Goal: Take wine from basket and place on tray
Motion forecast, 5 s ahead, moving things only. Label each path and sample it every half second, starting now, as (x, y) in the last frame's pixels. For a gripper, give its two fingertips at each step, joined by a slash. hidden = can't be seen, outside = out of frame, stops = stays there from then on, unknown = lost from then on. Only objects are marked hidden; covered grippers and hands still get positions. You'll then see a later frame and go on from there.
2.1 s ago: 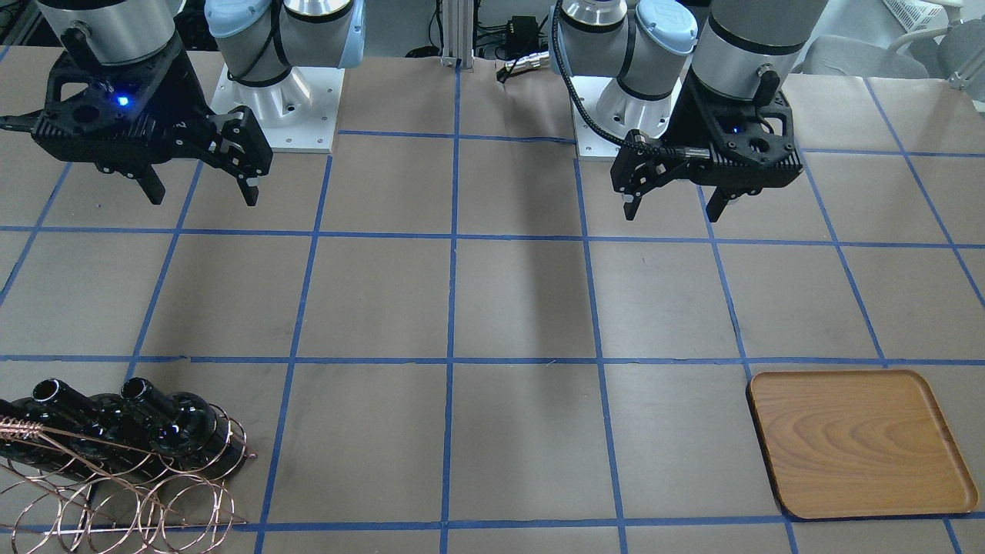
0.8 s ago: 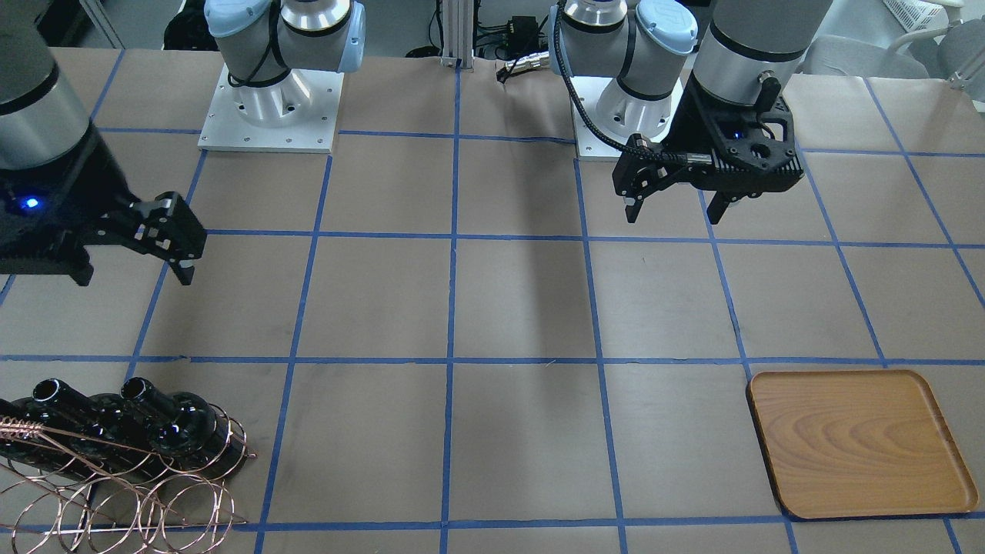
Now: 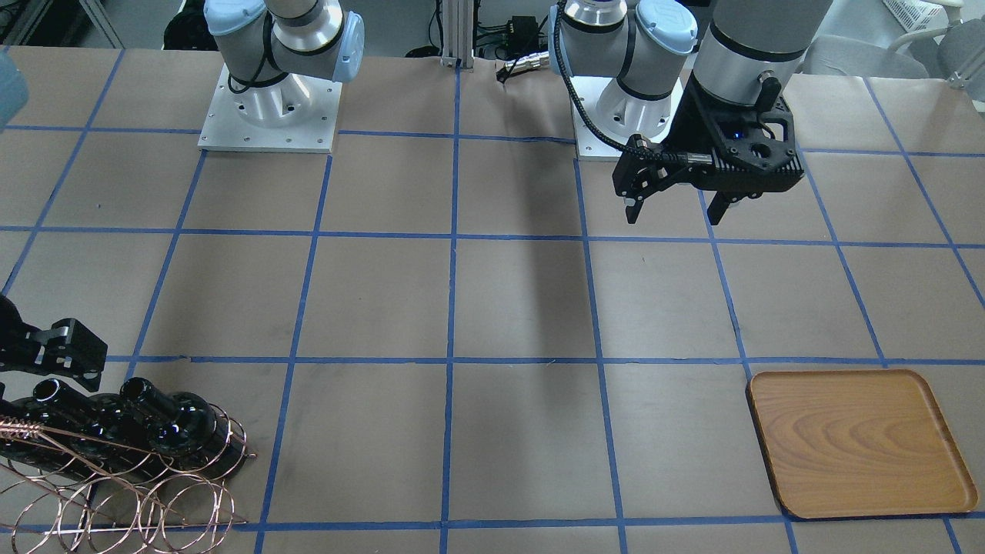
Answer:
dark wine bottle: (105, 425) (105, 425) (105, 425) (117, 410) (169, 347) (222, 283) (323, 267) (441, 267) (560, 268) (575, 270) (586, 272)
robot's left gripper: (707, 221)/(632, 220) (706, 222)/(632, 221) (706, 222)/(632, 221) (706, 222)/(632, 222) (709, 223)/(635, 222) (723, 223)/(648, 224) (794, 225)/(721, 235) (858, 228)/(784, 237) (911, 226)/(837, 234) stops
robot's right gripper: (97, 382)/(5, 394) (98, 402)/(21, 413) (90, 409)/(50, 414) (65, 395)/(32, 398) (37, 283)/outside (201, 221)/(171, 219) (374, 232)/(348, 228) (510, 237)/(488, 232) (588, 224)/(567, 219) (618, 233)/(596, 228) (609, 227)/(587, 222)

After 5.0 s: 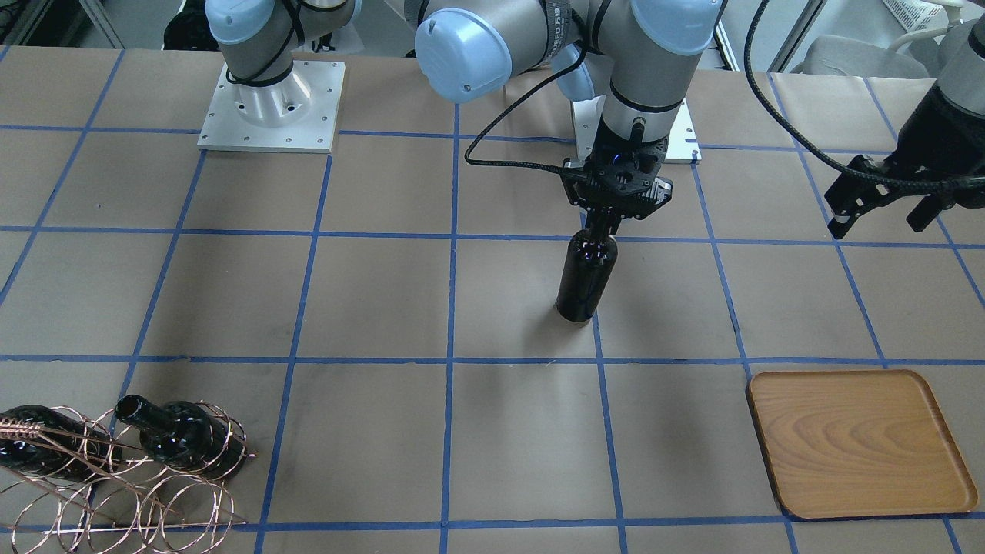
robot's left gripper: (910, 227)/(836, 235) (908, 227)/(834, 235) (902, 227)/(829, 234) (893, 224)/(821, 230) (863, 231)/(795, 235) (754, 230)/(684, 230) (672, 217)/(605, 216) (655, 225)/(591, 224) (646, 231)/(586, 229) (637, 232)/(582, 231) (627, 233)/(588, 232)
robot's right gripper: (609, 227)/(588, 222) (608, 226)/(587, 221) (617, 227)/(586, 219) (611, 215)/(567, 208) (460, 227)/(397, 225) (254, 201)/(166, 204) (213, 196)/(121, 199) (235, 199)/(142, 201) (277, 197)/(188, 195) (287, 196)/(198, 195) (268, 202)/(179, 198)

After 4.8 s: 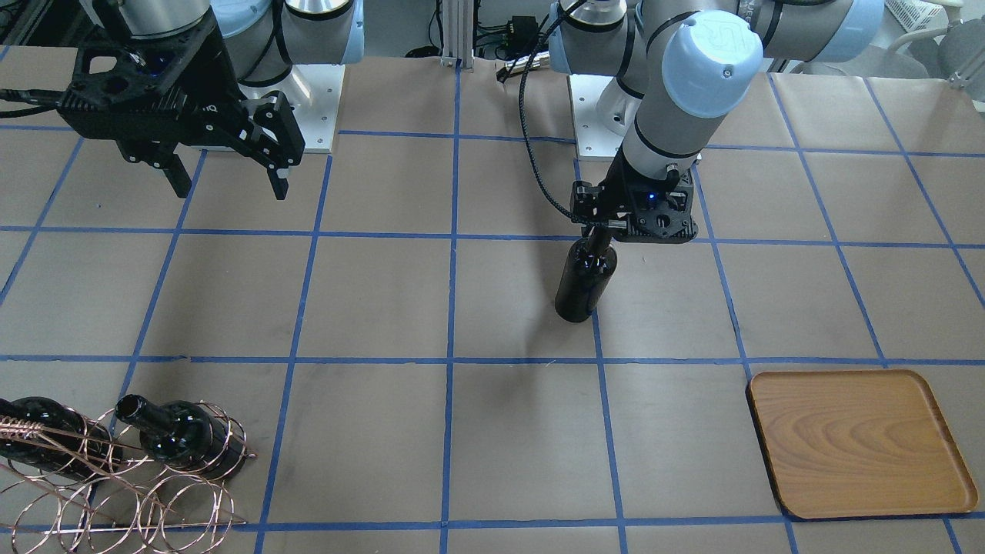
dark wine bottle: (586, 272) (592, 277) (597, 281) (685, 307) (791, 340) (875, 378) (905, 397) (909, 410) (908, 424) (909, 434) (910, 437)
robot's left gripper: (632, 232)/(584, 232) (618, 234)/(597, 234) (624, 237)/(602, 237) (687, 250)/(662, 250) (843, 287)/(816, 286) (951, 333)/(925, 333) (977, 359)/(953, 359) (973, 373)/(949, 374) (975, 382)/(945, 383) outside/(931, 334) (907, 274)/(827, 277)
robot's right gripper: (279, 199)/(190, 197) (241, 204)/(150, 198) (240, 200)/(150, 195) (243, 200)/(153, 196) (243, 201)/(153, 196) (243, 201)/(154, 196) (246, 204)/(157, 200) (251, 203)/(165, 198) (257, 191)/(173, 186) stops

